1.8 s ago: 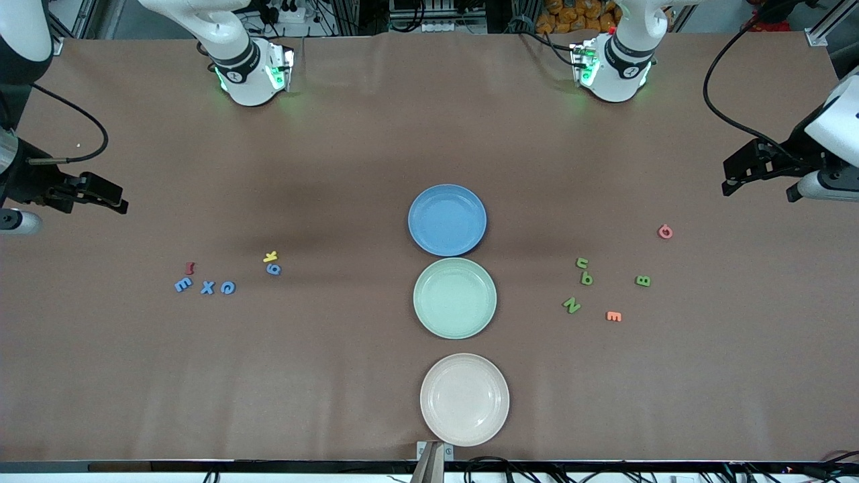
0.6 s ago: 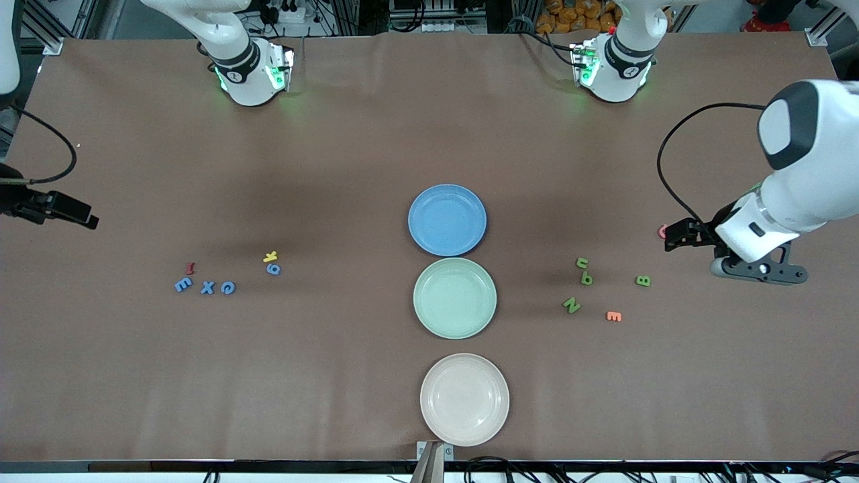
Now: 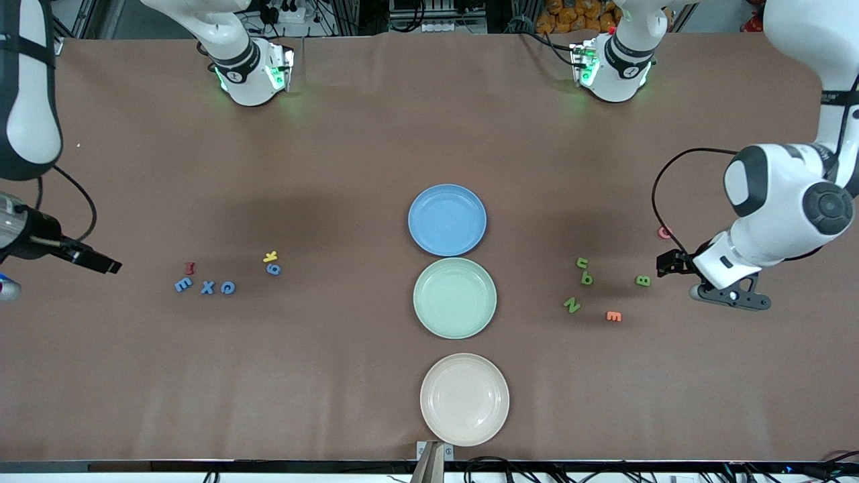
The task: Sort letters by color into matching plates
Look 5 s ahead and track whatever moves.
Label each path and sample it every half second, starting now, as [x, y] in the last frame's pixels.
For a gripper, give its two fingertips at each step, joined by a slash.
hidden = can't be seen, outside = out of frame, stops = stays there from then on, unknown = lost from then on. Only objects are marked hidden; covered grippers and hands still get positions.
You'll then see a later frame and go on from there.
robot's left gripper: [661, 274]/[701, 282] [651, 284]/[689, 294] [638, 281]/[673, 290] [632, 278]/[662, 286] [631, 278]/[659, 285] [631, 277]/[656, 284] [632, 278]/[652, 284] [633, 287]/[646, 290] [586, 302]/[599, 308] [488, 288]/[501, 294] [465, 288]/[478, 292]
robot's right gripper: [81, 250]/[117, 267] [126, 264]/[134, 302] [159, 276]/[147, 317] [189, 284]/[173, 322] [214, 277]/[200, 311] [222, 269]/[211, 302] [227, 269]/[216, 301] [230, 271]/[220, 303] [232, 277]/[227, 300] [230, 285]/[227, 298] [230, 285]/[229, 298]

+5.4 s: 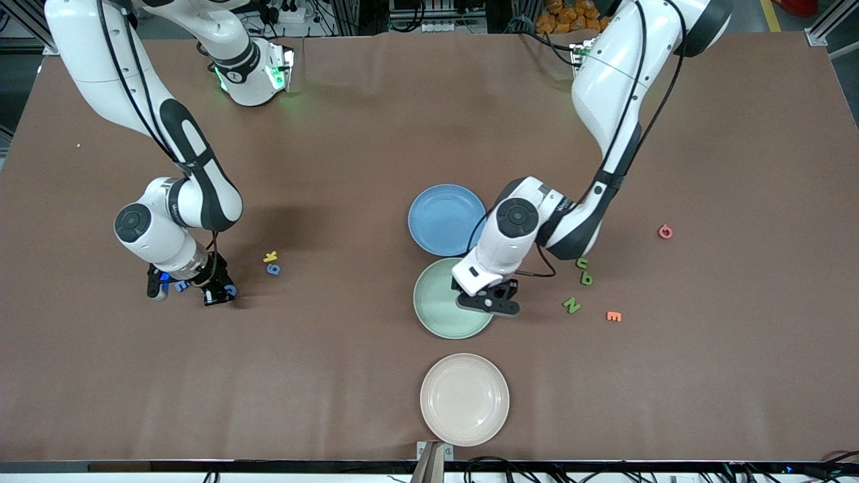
robot's left gripper: [461, 294]/[488, 298] [541, 310]/[580, 321] [556, 301]/[592, 313] [565, 299]/[596, 321] [550, 290]/[577, 317] [553, 288]/[579, 315] [563, 291]/[587, 316] [567, 299]/[579, 311] [568, 305]/[578, 314] [564, 313]/[576, 321] [519, 304]/[532, 310]
robot's right gripper: [230, 285]/[230, 298] [231, 284]/[235, 296] [232, 284]/[241, 292] [236, 281]/[247, 286] [241, 280]/[253, 286] [259, 280]/[272, 284] [306, 270]/[321, 271] [364, 244]/[379, 242] [420, 222]/[434, 219] [444, 207]/[458, 204] [443, 212]/[468, 205]

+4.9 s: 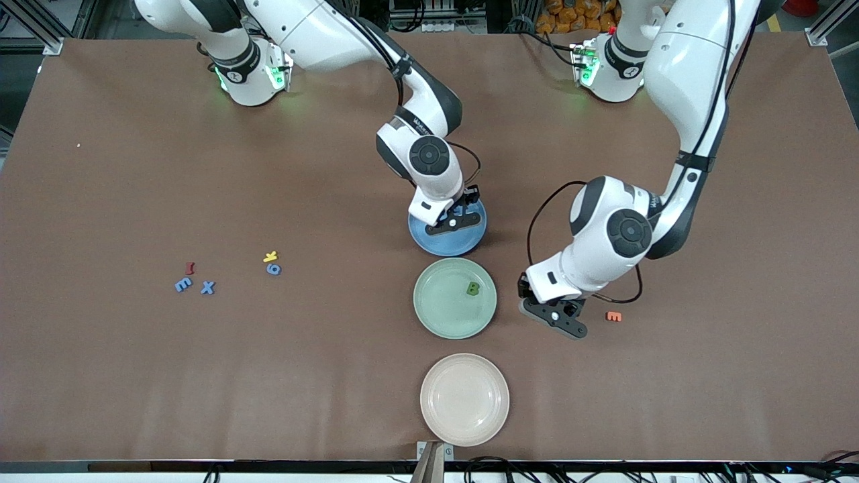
robot's left gripper: [525, 306]/[538, 312] [484, 296]/[497, 299] [441, 296]/[453, 296] [425, 303]/[454, 298] [443, 307]/[480, 302] [499, 300]/[539, 294] [551, 291]/[592, 287] [570, 283]/[608, 279] [577, 280]/[613, 277] [571, 278]/[604, 276] [575, 280]/[605, 278]
robot's right gripper: [444, 210]/[464, 205] [429, 220]/[463, 212] [379, 249]/[416, 240] [307, 272]/[346, 262] [226, 299]/[266, 291] [189, 312]/[226, 305] [170, 304]/[206, 299] [182, 300]/[216, 295] [189, 294]/[221, 290] [198, 290]/[220, 288] [199, 288]/[218, 286]

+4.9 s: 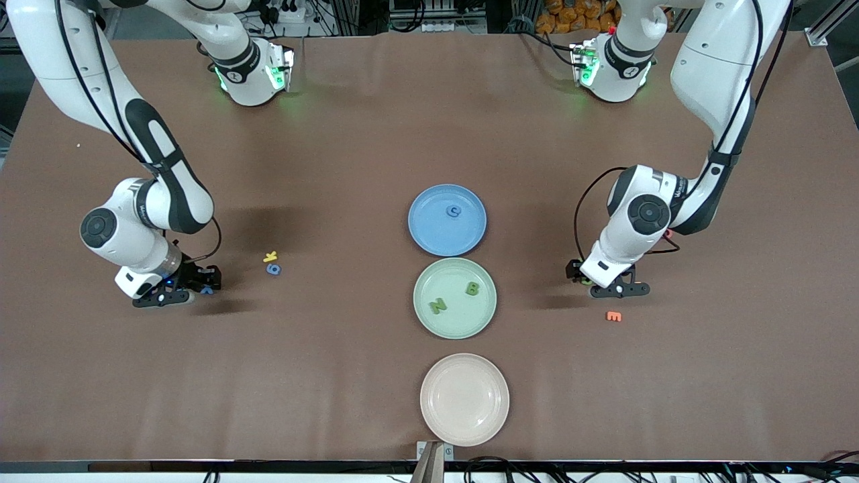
green letter P: [587, 279] [587, 279] [587, 280] [586, 289] [564, 303] [518, 301] [485, 296] [462, 295] [448, 295] stops
blue letter X: [208, 287] [208, 287] [208, 287] [227, 285] [285, 272] hidden [424, 207] hidden hidden [428, 211] [428, 211]
robot's left gripper: [574, 280]/[605, 278] [575, 279]/[601, 277] [578, 280]/[595, 280] [583, 288]/[593, 288] [559, 305]/[571, 307] [506, 299]/[518, 302] [487, 297]/[498, 299] [461, 299]/[471, 300] [437, 295]/[458, 293] [451, 296]/[487, 290] [512, 281]/[551, 274]
robot's right gripper: [199, 288]/[219, 286] [200, 288]/[214, 286] [202, 288]/[212, 286] [215, 282]/[225, 281] [277, 273]/[287, 272] [348, 237]/[359, 234] [396, 212]/[406, 208] [423, 207]/[433, 202] [415, 214]/[441, 201] [371, 229]/[404, 211] [278, 272]/[315, 257]

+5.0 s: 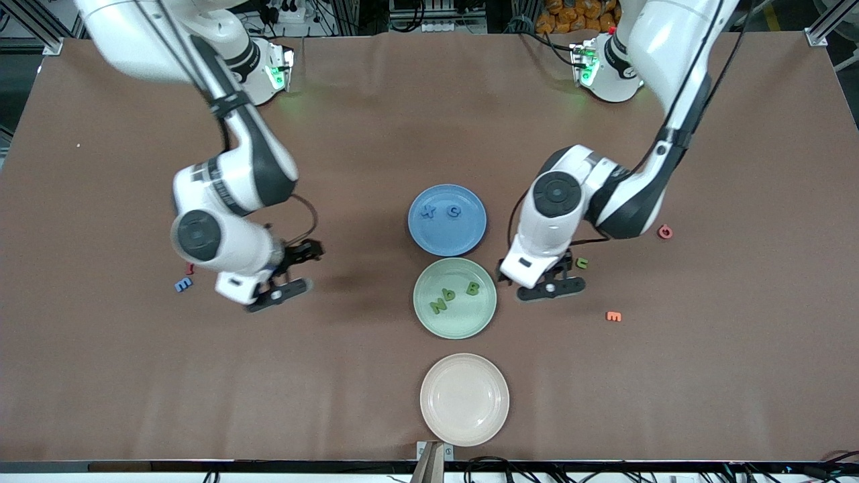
robot's left gripper: [510, 281]/[549, 274] [543, 262]/[582, 257] [558, 256]/[594, 253] [560, 250]/[596, 253] [568, 250]/[603, 257] [571, 251]/[606, 260] [572, 257]/[603, 266] [563, 262]/[593, 271] [568, 263]/[597, 272] [570, 264]/[597, 272] [567, 260]/[592, 267]
robot's right gripper: [282, 271]/[318, 256] [201, 288]/[238, 281] [150, 283]/[187, 287] [160, 281]/[189, 299] [161, 277]/[184, 298] [164, 277]/[184, 296] [171, 280]/[188, 296] [177, 285]/[186, 291] [178, 286]/[185, 291] [187, 292]/[196, 294] [223, 302]/[233, 303]

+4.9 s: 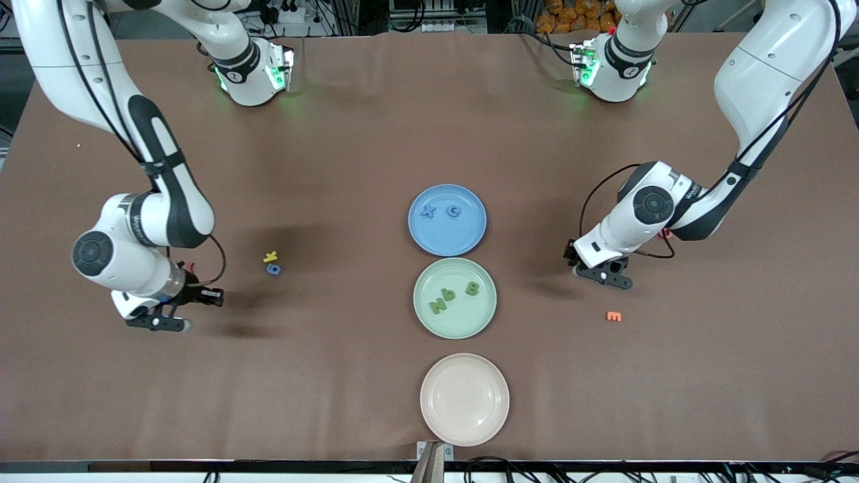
robot's left gripper: [570, 263]/[595, 270] [567, 258]/[586, 264] [573, 260]/[589, 264] [578, 264]/[588, 266] [571, 285]/[581, 288] [523, 289]/[534, 292] [490, 292]/[501, 294] [470, 292]/[481, 294] [455, 291]/[488, 295] [485, 296]/[528, 297] [553, 283]/[603, 278]
robot's right gripper: [211, 301]/[221, 302] [288, 291]/[298, 289] [368, 258]/[377, 253] [418, 233]/[426, 227] [428, 227]/[439, 218] [391, 252]/[418, 229] [317, 290]/[346, 265] [267, 303]/[298, 280] [252, 300]/[281, 278] [254, 294]/[282, 271] [254, 289]/[281, 267]

